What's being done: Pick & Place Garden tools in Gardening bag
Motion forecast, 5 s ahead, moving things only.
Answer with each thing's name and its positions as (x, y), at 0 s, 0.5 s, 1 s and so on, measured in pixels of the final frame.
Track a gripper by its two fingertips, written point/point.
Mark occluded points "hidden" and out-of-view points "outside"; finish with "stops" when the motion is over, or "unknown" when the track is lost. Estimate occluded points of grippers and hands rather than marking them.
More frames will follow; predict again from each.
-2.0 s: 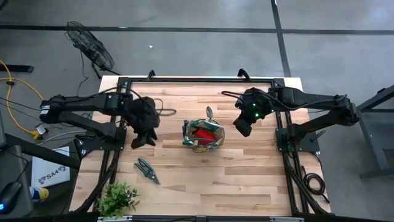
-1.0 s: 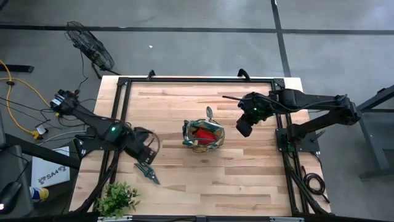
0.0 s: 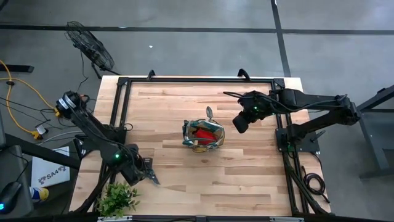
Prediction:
teal pruning shears: (147, 171) (147, 171) (152, 171) (152, 171) (153, 171) (153, 173) (151, 177) (149, 179) (155, 173) (163, 166) (167, 164)
robot's left gripper: (136, 165)/(142, 165) (137, 170)/(143, 170) (141, 170)/(147, 169) (143, 169)/(149, 168) (142, 165)/(148, 164) (144, 168)/(150, 167) (145, 167)/(147, 167) (147, 166)/(148, 166) (153, 163)/(154, 164) (166, 160)/(167, 161) (171, 161)/(171, 162)
robot's right gripper: (235, 120)/(235, 120) (235, 120)/(235, 120) (235, 120)/(235, 120) (235, 120)/(235, 120) (235, 120)/(235, 120) (235, 120)/(235, 120) (235, 120)/(235, 120) (235, 120)/(235, 120) (235, 120)/(235, 120) (227, 128)/(227, 128) (218, 138)/(218, 138)

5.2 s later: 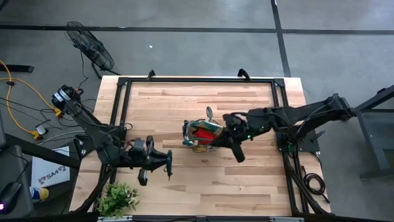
teal pruning shears: (169, 163) (179, 152) (183, 144) (186, 143) (189, 143) (190, 144) (190, 144) (191, 145) (196, 144) (211, 136) (227, 130)
robot's left gripper: (172, 157)/(171, 159) (181, 147)/(181, 149) (185, 138)/(185, 140) (189, 140)/(189, 142) (191, 142)/(191, 144) (191, 142)/(191, 144) (191, 143)/(191, 145) (191, 143)/(191, 146) (192, 143)/(191, 147) (191, 139)/(190, 151) (188, 134)/(188, 146)
robot's right gripper: (212, 144)/(212, 144) (203, 157)/(201, 152) (200, 153)/(198, 144) (191, 153)/(190, 144) (187, 155)/(185, 146) (186, 153)/(185, 147) (186, 151)/(185, 149) (186, 152)/(185, 150) (190, 148)/(190, 146) (206, 136)/(206, 134) (226, 131)/(226, 130)

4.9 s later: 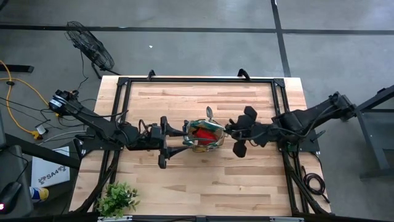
teal pruning shears: (228, 130) (226, 131) (224, 132) (220, 129) (217, 128) (216, 127) (217, 128) (216, 125) (227, 123) (229, 125) (228, 128)
robot's right gripper: (224, 130)/(225, 128) (225, 135)/(225, 134) (222, 132)/(222, 130) (216, 130)/(217, 128) (212, 129)/(213, 128) (211, 129)/(211, 127) (212, 130)/(212, 129) (211, 126)/(211, 125) (219, 125)/(219, 124) (234, 124)/(235, 122) (225, 131)/(225, 129)

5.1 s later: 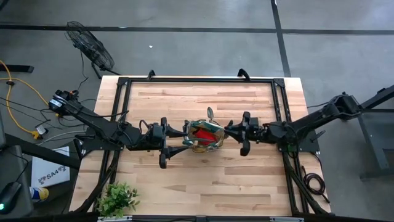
teal pruning shears: (228, 128) (226, 128) (223, 128) (221, 128) (220, 129) (221, 130) (221, 131) (223, 132) (225, 131) (228, 130) (229, 129)
robot's left gripper: (188, 135)/(188, 147) (188, 135)/(188, 147) (187, 135)/(188, 147) (187, 135)/(188, 147) (187, 135)/(188, 147) (187, 135)/(188, 147) (187, 135)/(188, 147) (187, 135)/(188, 147) (185, 130)/(186, 141) (182, 128)/(184, 139) (182, 128)/(184, 139)
robot's right gripper: (224, 130)/(224, 129) (221, 130)/(221, 128) (220, 131)/(220, 129) (216, 129)/(216, 128) (216, 131)/(216, 129) (216, 131)/(216, 130) (215, 133)/(216, 130) (219, 135)/(219, 132) (224, 131)/(224, 124) (223, 133)/(225, 126) (223, 135)/(225, 127)

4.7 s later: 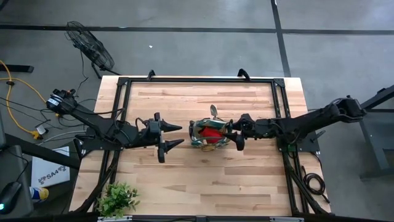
robot's left gripper: (182, 128)/(184, 139) (182, 128)/(184, 139) (182, 128)/(184, 139) (182, 128)/(184, 140) (182, 128)/(184, 140) (182, 128)/(184, 140) (177, 128)/(180, 139) (164, 127)/(167, 137) (156, 129)/(155, 139) (154, 129)/(151, 137) (161, 124)/(158, 132)
robot's right gripper: (222, 134)/(225, 127) (223, 135)/(225, 128) (225, 134)/(226, 125) (226, 134)/(227, 126) (226, 135)/(228, 127) (233, 133)/(235, 125) (244, 132)/(247, 126) (255, 120)/(256, 114) (253, 120)/(252, 114) (256, 120)/(254, 113) (251, 124)/(250, 118)

